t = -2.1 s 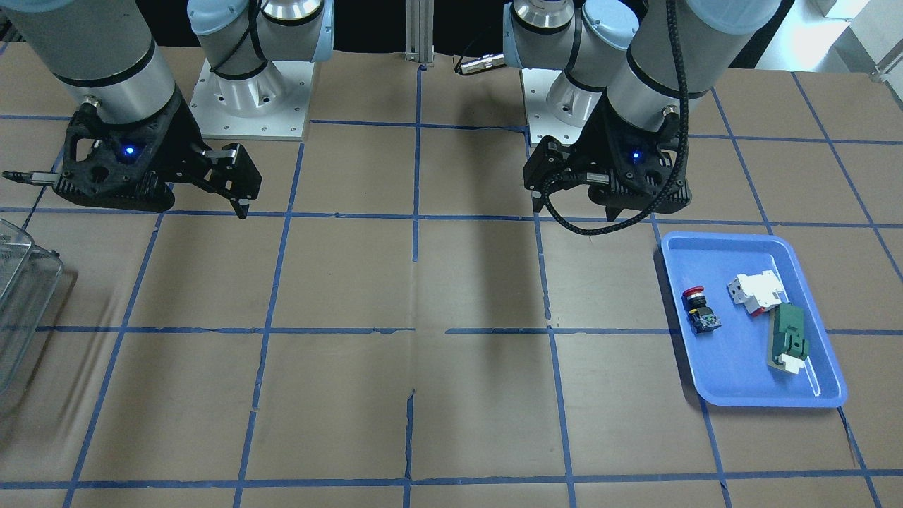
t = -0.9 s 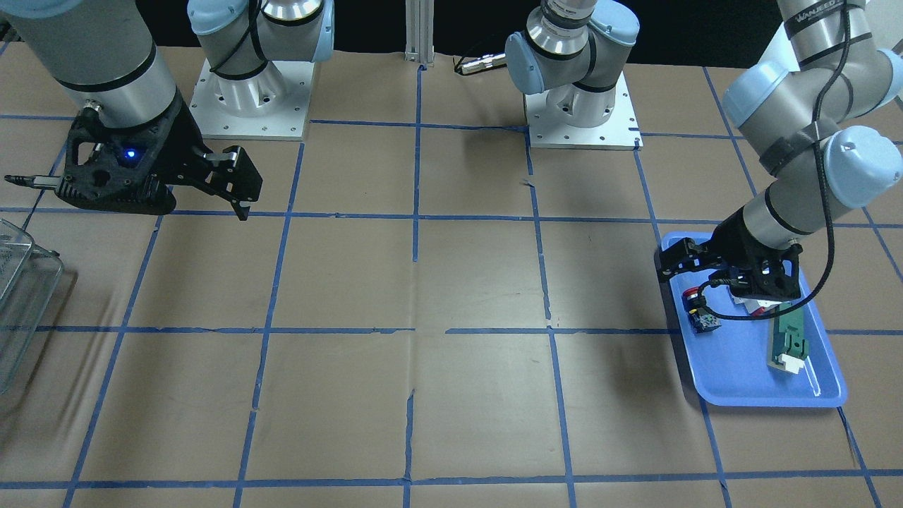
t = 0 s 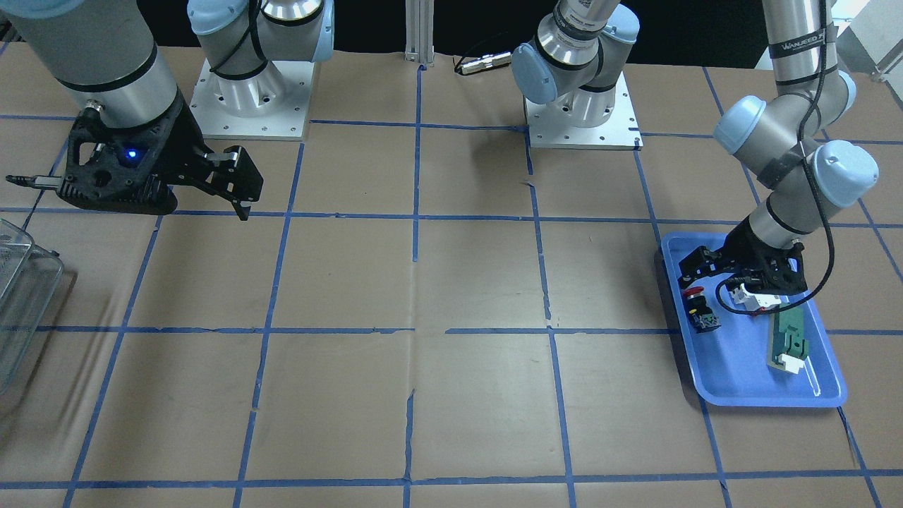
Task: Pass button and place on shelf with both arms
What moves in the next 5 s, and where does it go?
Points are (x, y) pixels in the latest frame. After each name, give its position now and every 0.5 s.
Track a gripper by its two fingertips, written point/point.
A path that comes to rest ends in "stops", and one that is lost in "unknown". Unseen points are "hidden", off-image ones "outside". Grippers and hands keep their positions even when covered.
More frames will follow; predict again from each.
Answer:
red-capped push button: (700, 309) (700, 309) (700, 309) (700, 309) (695, 305) (678, 292) (661, 279) (616, 262) (532, 243) (448, 223) (429, 216)
robot's left gripper: (723, 287)/(680, 285) (723, 292)/(684, 291) (717, 292)/(682, 291) (712, 294)/(685, 293) (706, 294)/(688, 293) (718, 289)/(699, 287) (722, 277)/(698, 267) (623, 265)/(602, 242) (517, 256)/(508, 228) (454, 255)/(451, 228) (423, 246)/(423, 220)
robot's right gripper: (244, 214)/(170, 209) (244, 215)/(171, 210) (244, 215)/(171, 210) (245, 215)/(171, 210) (244, 216)/(170, 210) (243, 216)/(169, 210) (235, 215)/(160, 212) (246, 203)/(171, 205) (275, 215)/(208, 222) (287, 238)/(220, 253) (359, 220)/(297, 248)

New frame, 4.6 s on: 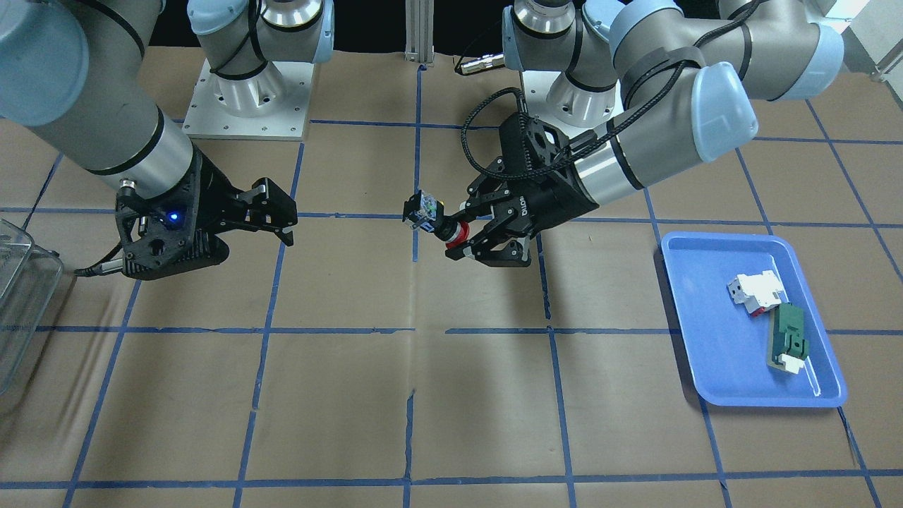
red-capped push button: (436, 220) (428, 216) (419, 211) (412, 207) (412, 207) (412, 207) (412, 207) (413, 207) (414, 207) (415, 206) (334, 234)
robot's left gripper: (447, 253)/(444, 227) (421, 245)/(421, 219) (417, 242)/(418, 216) (420, 242)/(421, 217) (420, 241)/(421, 216) (421, 241)/(422, 216) (421, 241)/(422, 216) (421, 241)/(422, 216) (421, 241)/(422, 216) (428, 248)/(428, 207) (456, 254)/(448, 196)
robot's right gripper: (291, 238)/(225, 255) (368, 217)/(307, 247) (369, 207)/(317, 251) (358, 188)/(319, 242) (376, 145)/(349, 203) (392, 142)/(376, 199) (403, 146)/(393, 203) (407, 166)/(397, 222) (409, 181)/(403, 218) (409, 186)/(405, 211) (386, 195)/(379, 221)

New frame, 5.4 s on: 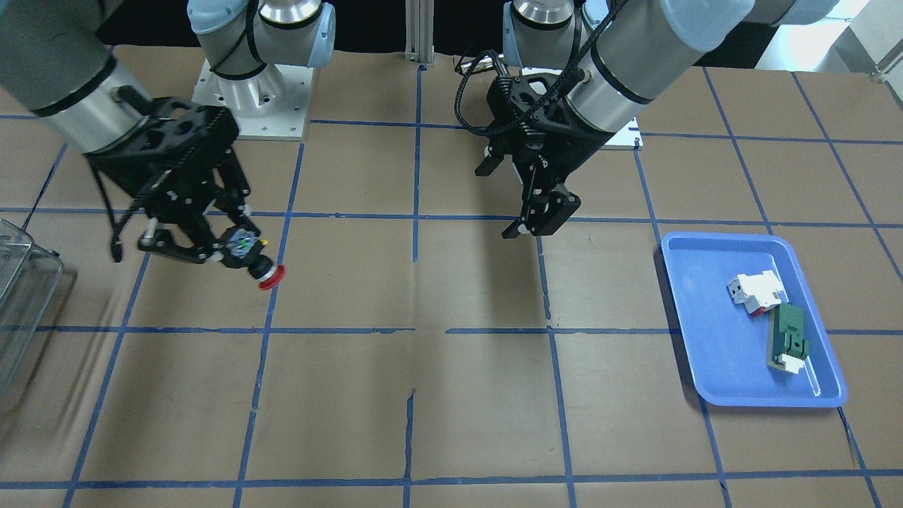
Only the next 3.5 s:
robot's left gripper: (506, 235)/(481, 177) (553, 203)/(513, 145) (566, 193)/(523, 140) (625, 206)/(566, 166) (648, 209)/(577, 191) (643, 205)/(574, 210) stops
robot's right gripper: (254, 235)/(238, 262) (18, 244)/outside outside outside outside outside (193, 204)/(118, 229) (279, 194)/(204, 200)

